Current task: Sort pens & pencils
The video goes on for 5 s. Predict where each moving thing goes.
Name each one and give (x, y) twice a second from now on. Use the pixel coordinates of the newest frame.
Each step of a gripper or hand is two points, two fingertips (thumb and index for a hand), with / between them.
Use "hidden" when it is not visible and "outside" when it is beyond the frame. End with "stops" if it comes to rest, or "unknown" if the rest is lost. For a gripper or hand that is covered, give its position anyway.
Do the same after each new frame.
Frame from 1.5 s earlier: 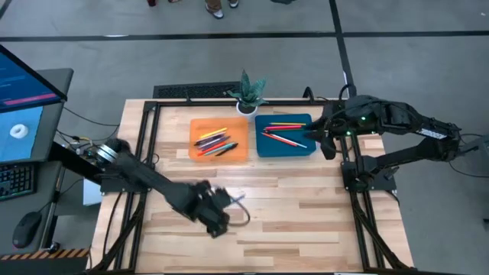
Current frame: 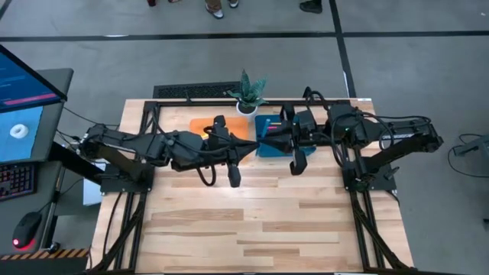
light blue pencil: (261, 139) (269, 136) (278, 133) (286, 131) stops
robot's left gripper: (260, 144)/(260, 144) (247, 144)/(249, 146) (227, 147)/(229, 151) (226, 147)/(229, 151) (226, 146)/(228, 150) (204, 138)/(205, 143) (197, 159)/(196, 164) (194, 166)/(194, 170) (192, 169)/(191, 173) stops
robot's right gripper: (259, 139)/(259, 136) (274, 120)/(274, 118) (288, 122)/(289, 121) (289, 137)/(289, 136) (284, 136)/(285, 128) (312, 115)/(316, 104) (354, 137)/(354, 126) (318, 153)/(316, 143) (308, 154)/(307, 145) stops

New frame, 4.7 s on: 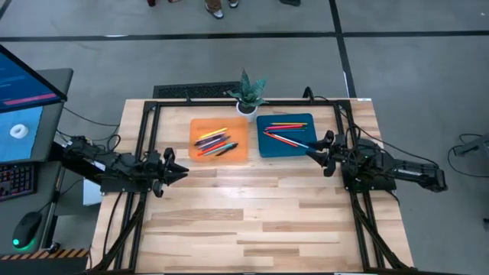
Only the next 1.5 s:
human hand: outside outside (10, 225)/(29, 225) (19, 219)/(37, 221)

